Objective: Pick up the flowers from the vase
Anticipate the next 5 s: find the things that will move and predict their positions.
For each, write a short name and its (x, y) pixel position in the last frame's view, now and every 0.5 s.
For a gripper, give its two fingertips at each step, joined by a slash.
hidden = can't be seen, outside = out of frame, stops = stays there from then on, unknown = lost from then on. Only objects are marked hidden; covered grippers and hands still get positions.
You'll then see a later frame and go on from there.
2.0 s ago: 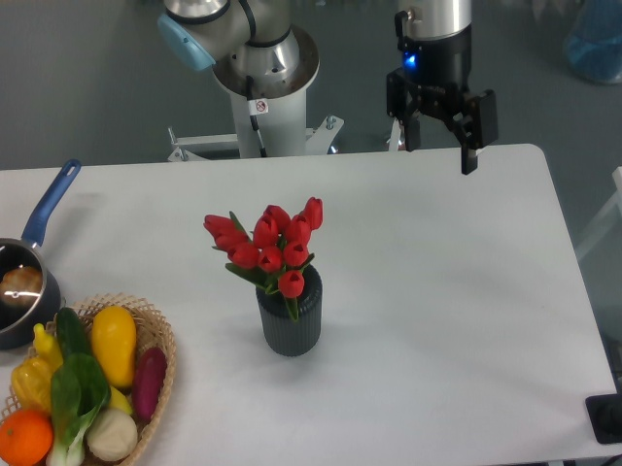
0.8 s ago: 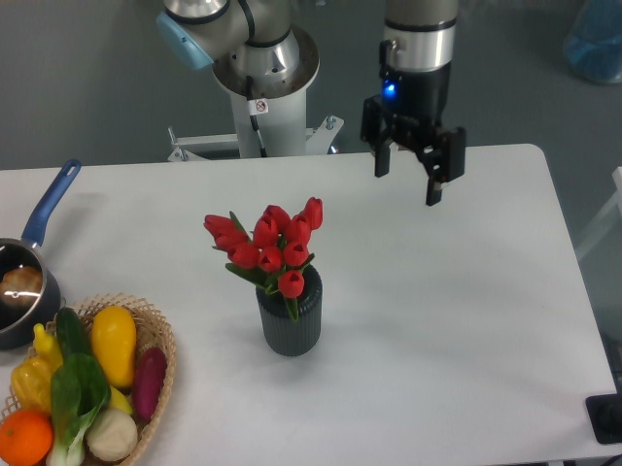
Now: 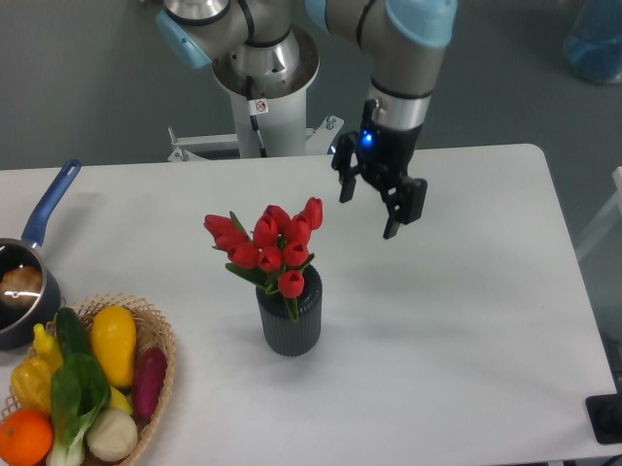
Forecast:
gripper: (384, 239)/(344, 206) (360, 257)/(320, 222) (348, 262)/(304, 226) (332, 271)/(288, 232) (325, 280)/(283, 240) (318, 284)/(276, 242) (311, 289)/(271, 246) (301, 288)/(271, 256) (297, 286)/(273, 260) (293, 284)/(275, 264) (291, 282)/(277, 267)

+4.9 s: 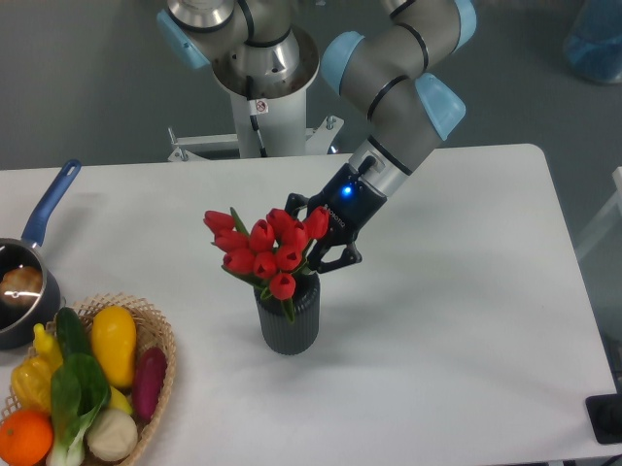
bouquet of red tulips: (269, 254) (273, 256) (276, 256) (284, 243) (298, 225) (312, 211) (330, 197) (354, 181) (378, 164) (403, 150) (413, 145)
gripper: (291, 282)/(276, 266) (291, 282)/(278, 267) (294, 281)/(280, 266) (300, 272)/(285, 257) (310, 257)/(293, 242) (319, 244)/(300, 229) (337, 232)/(316, 217) (352, 219)/(331, 204) (374, 202)/(352, 187) (397, 187)/(374, 171) (408, 186)/(384, 171)

